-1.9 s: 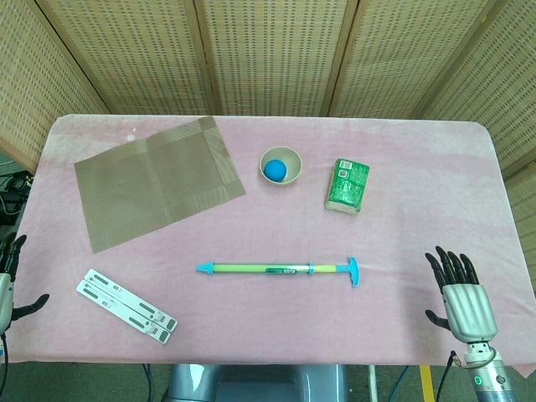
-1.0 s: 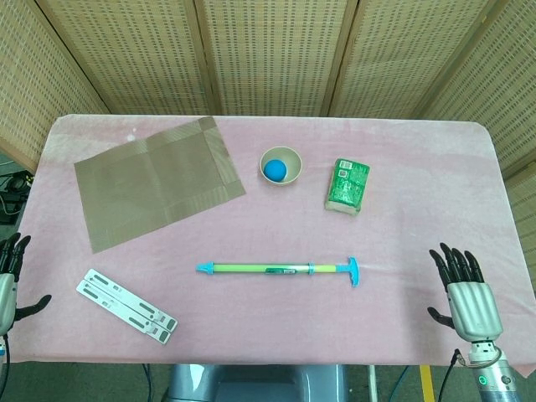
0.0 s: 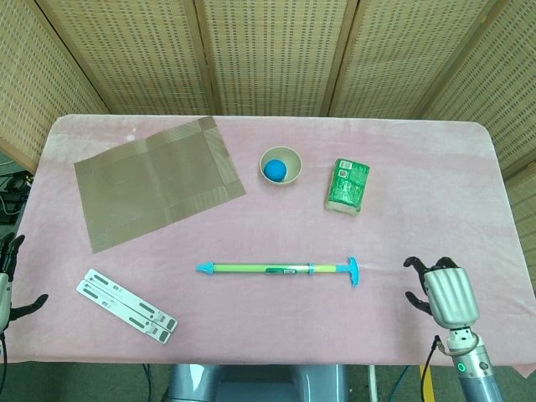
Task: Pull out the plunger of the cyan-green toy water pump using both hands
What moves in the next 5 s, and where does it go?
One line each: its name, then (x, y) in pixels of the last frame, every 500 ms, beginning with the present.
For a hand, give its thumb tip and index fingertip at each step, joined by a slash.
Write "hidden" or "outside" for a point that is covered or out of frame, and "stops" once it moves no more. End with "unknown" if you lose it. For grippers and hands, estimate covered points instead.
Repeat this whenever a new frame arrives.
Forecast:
cyan-green toy water pump: (278, 269) (278, 269) (278, 269) (278, 269) (278, 269) (278, 281) (276, 270) (279, 251) (274, 242) (278, 237) (279, 230)
left robot hand: (47, 296)/(23, 236) (45, 295)/(21, 235) (47, 295)/(24, 235) (48, 295)/(26, 235) (49, 295)/(26, 235) (49, 295)/(28, 236) (49, 294)/(33, 242) (55, 267)/(47, 232) (77, 239)/(74, 216) (103, 232)/(100, 217) (138, 234)/(140, 208)
right robot hand: (407, 293)/(405, 265) (365, 288)/(363, 269) (347, 280)/(345, 265) (341, 276)/(338, 262) (343, 274)/(342, 263) (345, 274)/(345, 265) (344, 260)/(344, 252) (350, 245)/(350, 237) (346, 236)/(346, 227) (348, 233)/(348, 224) (351, 228)/(351, 219)

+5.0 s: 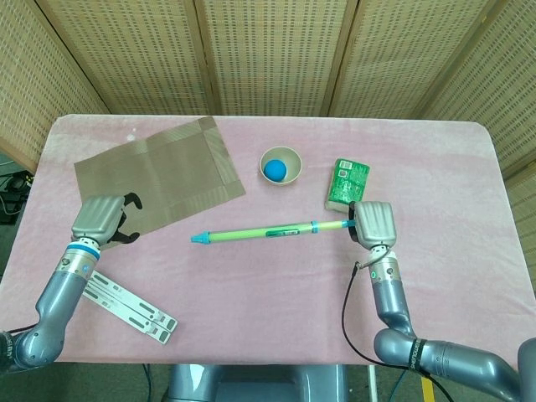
left robot hand: (138, 234)/(140, 208) (155, 239)/(158, 212) (174, 238)/(178, 212) (185, 234)/(188, 209) (194, 232)/(197, 208) (201, 230)/(203, 210) (205, 229)/(205, 212) (199, 235)/(199, 219) (185, 245)/(185, 229) (172, 255)/(172, 239) (165, 255)/(164, 240)
right robot hand: (351, 228)/(351, 219) (349, 228)/(350, 218) (348, 226)/(349, 217) (349, 227)/(350, 218) (348, 228)/(350, 219) (348, 230)/(350, 221) (350, 232)/(352, 222) (361, 233)/(363, 223) (379, 235)/(380, 226) (395, 235)/(396, 226) (407, 235)/(407, 225)

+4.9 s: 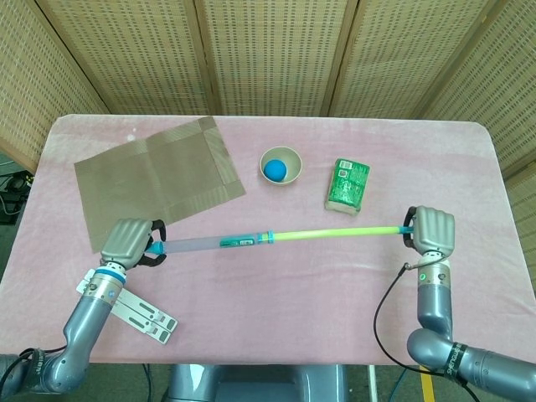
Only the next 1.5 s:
cyan-green toy water pump: (283, 236) (286, 235) (292, 246) (291, 247)
left robot hand: (165, 255)/(164, 240) (163, 255)/(162, 240) (153, 271)/(166, 216) (145, 271)/(156, 213)
right robot hand: (405, 234)/(405, 225) (412, 235)/(413, 226) (414, 261)/(420, 224) (418, 261)/(424, 217)

